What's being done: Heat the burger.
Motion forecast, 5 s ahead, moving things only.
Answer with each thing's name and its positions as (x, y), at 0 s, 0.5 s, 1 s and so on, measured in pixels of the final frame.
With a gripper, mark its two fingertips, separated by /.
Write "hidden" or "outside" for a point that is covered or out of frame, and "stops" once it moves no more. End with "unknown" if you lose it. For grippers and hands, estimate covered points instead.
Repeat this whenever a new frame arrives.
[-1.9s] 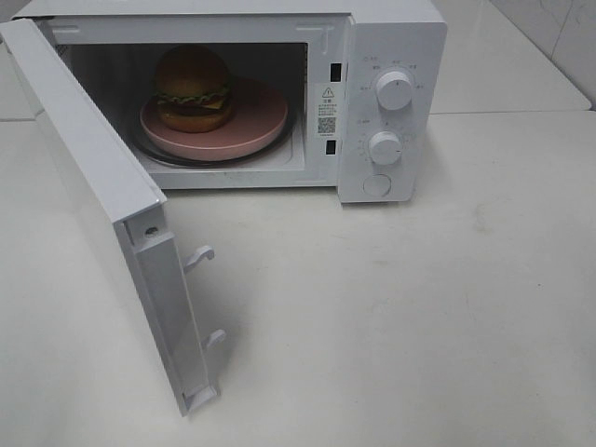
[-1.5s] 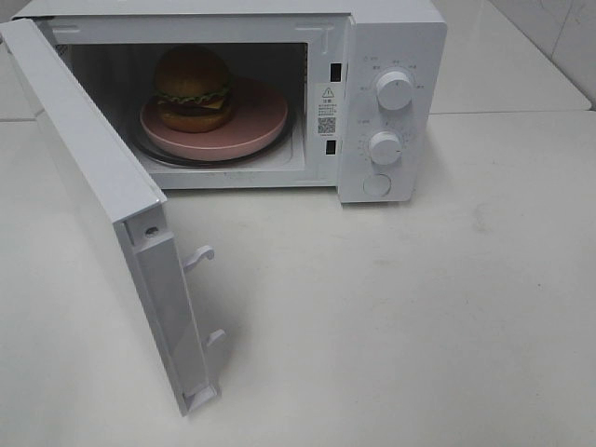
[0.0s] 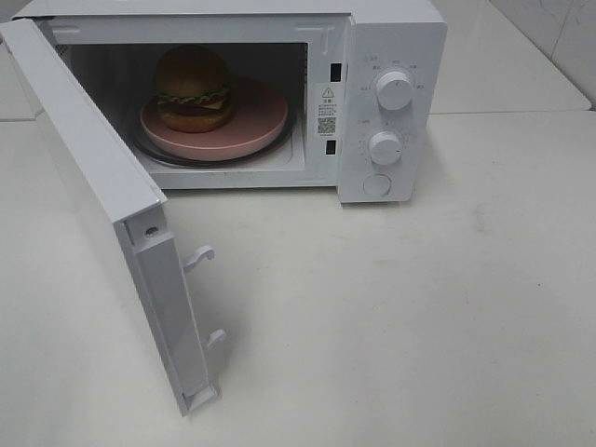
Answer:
white microwave door: (114, 209) (114, 209) (114, 209) (114, 209) (114, 209) (114, 209) (114, 209) (114, 209) (114, 209) (125, 201) (165, 169)
left gripper: outside outside outside outside outside outside outside outside (21, 158)/(25, 166) (76, 166)/(80, 173) (133, 153)/(138, 159)

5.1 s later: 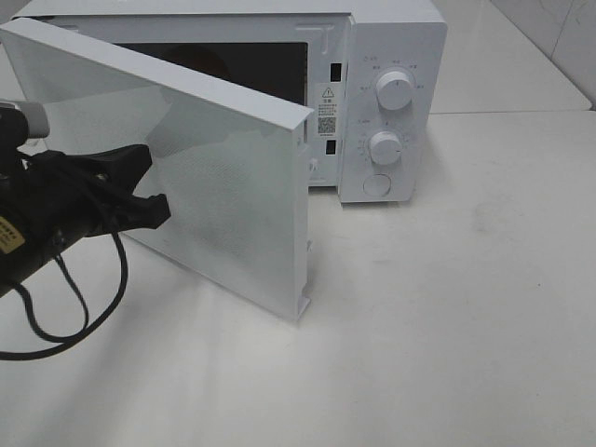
white microwave door: (173, 162) (186, 137) (190, 116) (189, 113) stops
left gripper: (144, 150)/(150, 156) (178, 124)/(185, 128) (210, 93)/(218, 95) (229, 91)/(237, 94) (253, 96)/(262, 99) (281, 174)/(303, 177) (191, 247)/(256, 255) outside outside outside outside

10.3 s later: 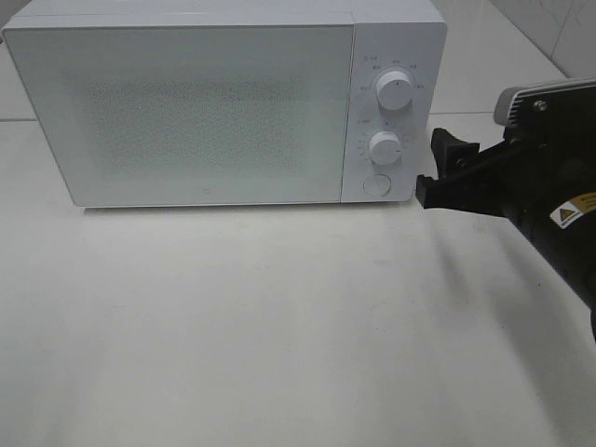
right gripper: (437, 136)/(508, 133) (402, 168)/(471, 167) (373, 162)/(440, 162) (359, 147)/(424, 147) (354, 143)/(416, 144) (351, 142)/(411, 144) (361, 143)/(405, 145) (369, 143)/(399, 146) (372, 139)/(398, 150) (374, 135)/(397, 155) (378, 133)/(392, 158)

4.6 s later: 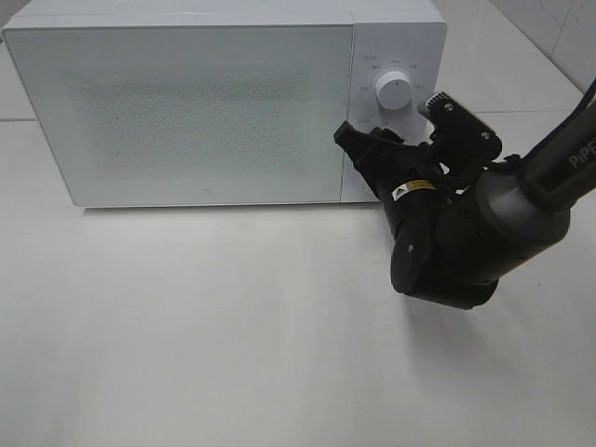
right gripper: (374, 134)/(397, 156) (379, 133)/(391, 159) (384, 131)/(385, 162) (389, 132)/(379, 161) (391, 133)/(377, 161) (391, 133)/(377, 161) (390, 133)/(378, 161) (384, 129)/(370, 187) (373, 125)/(366, 210) (367, 123)/(378, 190) (361, 163)/(348, 209)

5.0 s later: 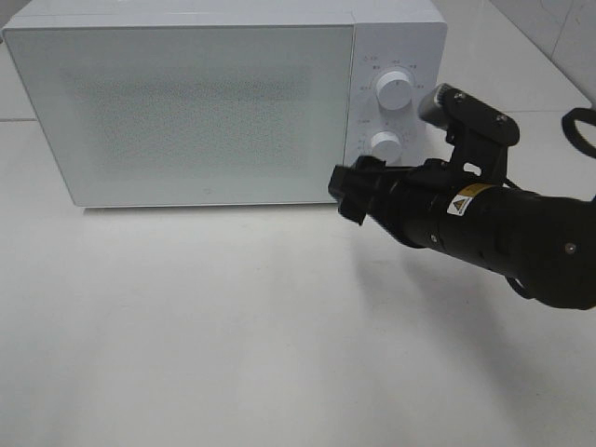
right gripper: (361, 163)/(348, 209) (378, 231)/(367, 250) (419, 261)/(413, 274) (469, 278)/(469, 294) (536, 254)/(541, 276) outside outside outside outside outside outside

